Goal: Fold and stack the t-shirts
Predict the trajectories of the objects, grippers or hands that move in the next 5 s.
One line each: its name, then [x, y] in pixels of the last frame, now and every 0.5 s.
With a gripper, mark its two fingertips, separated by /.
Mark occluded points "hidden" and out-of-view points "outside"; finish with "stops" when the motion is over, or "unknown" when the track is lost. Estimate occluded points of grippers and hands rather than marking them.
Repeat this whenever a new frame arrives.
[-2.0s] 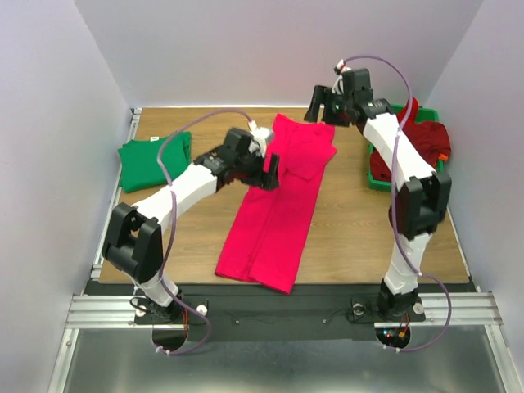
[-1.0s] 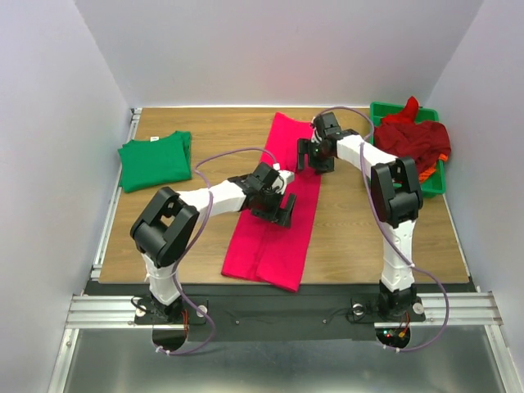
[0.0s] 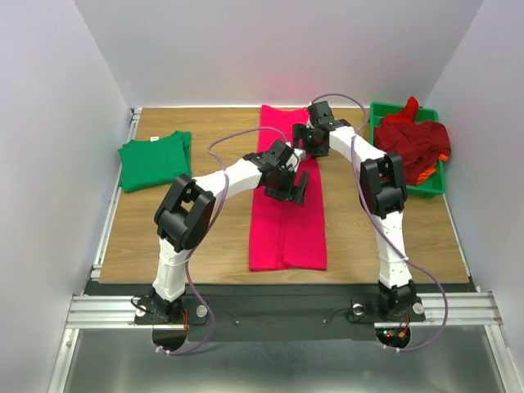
bright pink t-shirt: [289, 189] [289, 189] [289, 189] [289, 189] [289, 189] [289, 189] [289, 189] [289, 189] [289, 186] [289, 179] [289, 170]
robot's left gripper: [283, 199]/[304, 205] [266, 177]/[291, 184] [242, 234]/[266, 232] [245, 260]/[267, 254] [244, 262]/[266, 254] [241, 265]/[261, 257] [242, 269]/[257, 265] [248, 268]/[255, 266] [258, 261]/[259, 261] [268, 232]/[269, 231] [267, 199]/[268, 199]
robot's right gripper: [291, 154]/[311, 155] [298, 133]/[320, 135] [312, 236]/[334, 240] [315, 257]/[334, 263] [320, 260]/[334, 264] [320, 262]/[326, 264] [320, 263]/[324, 264] [320, 263]/[324, 264] [321, 260]/[321, 260] [313, 230]/[313, 230] [318, 199]/[318, 199]

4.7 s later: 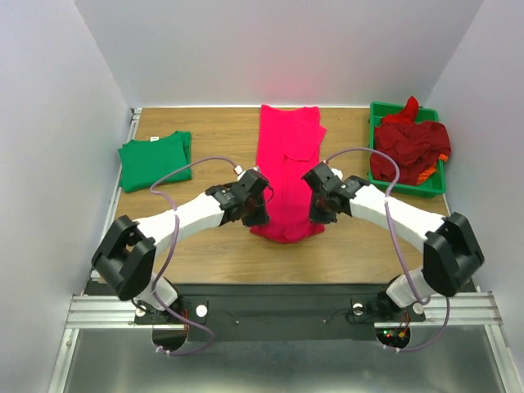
bright pink t-shirt: [289, 174] [289, 166] [290, 158] [291, 154] [293, 152] [293, 152] [293, 152] [293, 152] [292, 153] [288, 158] [287, 160]
robot's left gripper: [267, 222]/[268, 222] [266, 185]/[267, 184] [266, 166]/[267, 165] [267, 156]/[268, 156] [262, 153]/[269, 150] [255, 151]/[276, 144] [283, 176]/[306, 176] [283, 186]/[305, 189] [281, 186]/[303, 191] [275, 192]/[297, 198] [272, 188]/[296, 193]
robot's right gripper: [315, 220]/[315, 220] [317, 185]/[317, 185] [319, 167]/[319, 167] [320, 157]/[320, 158] [322, 153]/[326, 154] [313, 140]/[332, 145] [296, 159]/[314, 162] [292, 169]/[310, 171] [287, 159]/[305, 161] [299, 134]/[318, 138] [312, 146]/[332, 149]

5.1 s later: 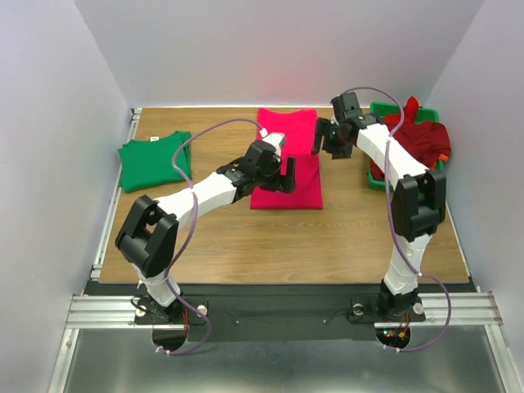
bright pink t-shirt: [287, 160] [287, 160] [287, 160] [287, 160] [287, 160] [287, 160] [287, 160] [287, 160] [292, 174] [293, 199] [294, 209]
robot's left gripper: [270, 181]/[295, 185] [238, 197]/[264, 192] [231, 202]/[255, 196] [233, 203]/[256, 197] [235, 209]/[254, 206] [244, 204]/[259, 202] [253, 206]/[258, 206] [257, 207]/[257, 207] [259, 215]/[259, 215] [264, 238]/[264, 238] [266, 243]/[266, 243]
robot's right gripper: [314, 154]/[334, 158] [319, 200]/[335, 204] [313, 200]/[327, 204] [314, 205]/[325, 208] [315, 205]/[321, 206] [315, 205]/[320, 206] [315, 205]/[318, 205] [316, 205]/[317, 206] [324, 219]/[325, 220] [334, 238]/[336, 238] [338, 225]/[339, 225]

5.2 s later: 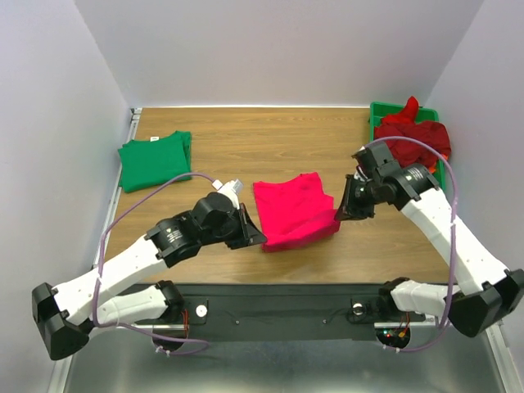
bright pink t-shirt: [294, 211] [296, 210] [296, 206] [296, 201] [296, 194] [296, 194] [296, 194] [296, 194] [297, 194] [300, 195] [303, 195]
robot's left gripper: [265, 238]/[265, 238] [257, 218]/[257, 218] [256, 201]/[256, 201] [258, 193]/[258, 193] [245, 160]/[268, 152] [234, 154]/[259, 147] [242, 197]/[263, 190] [252, 207]/[271, 199] [264, 209]/[282, 200] [282, 203]/[299, 196] [289, 201]/[294, 199]
robot's right gripper: [335, 218]/[337, 218] [330, 190]/[331, 190] [323, 172]/[324, 173] [320, 168]/[322, 168] [310, 143]/[331, 145] [316, 127]/[342, 131] [311, 171]/[333, 174] [311, 188]/[332, 190] [311, 195]/[330, 198] [311, 198]/[329, 201] [310, 201]/[327, 204]

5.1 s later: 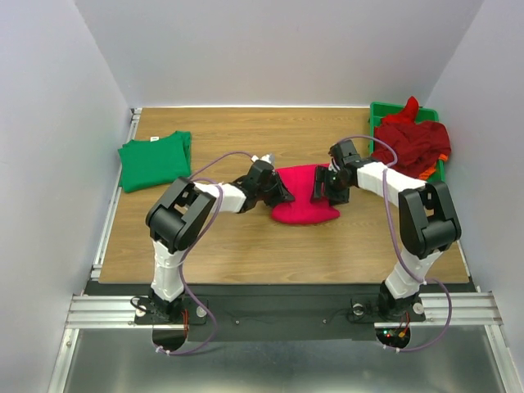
bright pink t-shirt: [304, 195] [291, 189] [255, 169] [220, 156] [196, 149] [183, 143] [168, 143] [167, 151] [165, 151] [161, 158] [161, 158]
robot's left gripper: [291, 200]/[293, 199] [270, 192]/[273, 192] [241, 170]/[244, 170] [206, 138]/[210, 139] [187, 136]/[191, 136] [174, 132]/[178, 132] [156, 132]/[161, 132] [153, 144]/[157, 144] [144, 148]/[148, 147] [108, 163]/[135, 154] [159, 169]/[189, 160]
robot's right gripper: [310, 201]/[327, 204] [308, 196]/[329, 200] [310, 202]/[331, 206] [312, 210]/[333, 213] [312, 214]/[333, 217] [313, 216]/[334, 219] [312, 216]/[333, 219] [312, 217]/[333, 220] [312, 218]/[333, 222] [310, 206]/[332, 211] [318, 194]/[343, 197]

